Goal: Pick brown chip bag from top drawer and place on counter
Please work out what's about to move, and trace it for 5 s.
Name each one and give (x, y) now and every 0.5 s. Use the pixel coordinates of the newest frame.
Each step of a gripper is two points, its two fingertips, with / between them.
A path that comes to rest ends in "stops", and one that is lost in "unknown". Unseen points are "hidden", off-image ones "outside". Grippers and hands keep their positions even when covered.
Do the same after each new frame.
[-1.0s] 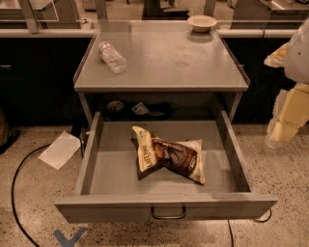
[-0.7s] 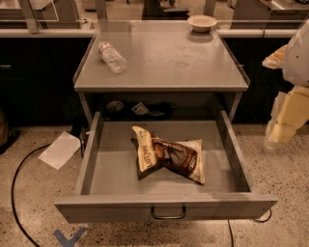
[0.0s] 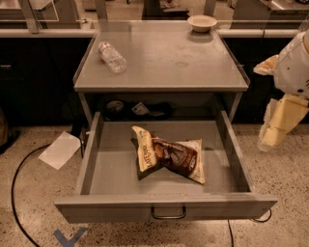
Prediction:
brown chip bag: (170, 155) (170, 155) (170, 155) (170, 155) (170, 155) (170, 155) (170, 155) (170, 155) (170, 154) (170, 152) (169, 146)
robot gripper: (263, 148)/(254, 70) (250, 157)/(243, 82) (226, 169)/(223, 100) (210, 173)/(210, 111) (201, 172)/(200, 112) (188, 170)/(187, 114) (176, 170)/(178, 120) (167, 167)/(169, 125) (164, 161)/(165, 136) (163, 155)/(165, 136) (163, 146)/(165, 129)

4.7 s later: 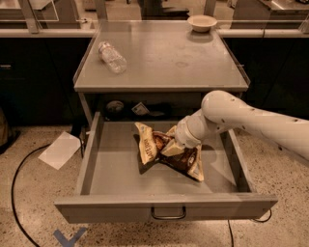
brown chip bag: (170, 151) (169, 144) (165, 123) (159, 96) (153, 68) (161, 57) (170, 51) (174, 48) (172, 48) (172, 49) (173, 54)
robot gripper: (163, 153)/(166, 136) (163, 142)/(165, 125) (158, 120)/(161, 101) (152, 92)/(155, 70) (145, 65)/(149, 40) (153, 53)/(156, 31) (162, 48)/(164, 29) (166, 45)/(168, 28) (165, 44)/(167, 28) (165, 45)/(166, 30) (165, 50)/(167, 35)

